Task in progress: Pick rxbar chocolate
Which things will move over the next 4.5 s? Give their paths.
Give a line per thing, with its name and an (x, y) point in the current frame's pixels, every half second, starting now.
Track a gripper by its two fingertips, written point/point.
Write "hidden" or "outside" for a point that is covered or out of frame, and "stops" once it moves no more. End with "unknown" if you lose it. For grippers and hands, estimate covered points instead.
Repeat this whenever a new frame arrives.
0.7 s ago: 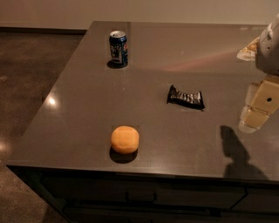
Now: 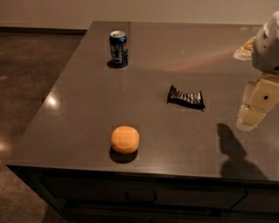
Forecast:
black rxbar chocolate bar: (186, 98) (186, 98) (186, 98) (186, 98) (186, 98) (186, 98) (186, 99) (186, 98) (187, 92) (187, 89)
robot gripper: (244, 128)/(235, 56) (227, 125)/(220, 60) (209, 122)/(205, 65) (196, 120)/(194, 70) (190, 119)/(189, 77) (185, 116)/(184, 85) (183, 109)/(181, 92) (183, 104)/(181, 92) (183, 98)/(181, 86) (184, 95)/(181, 82)

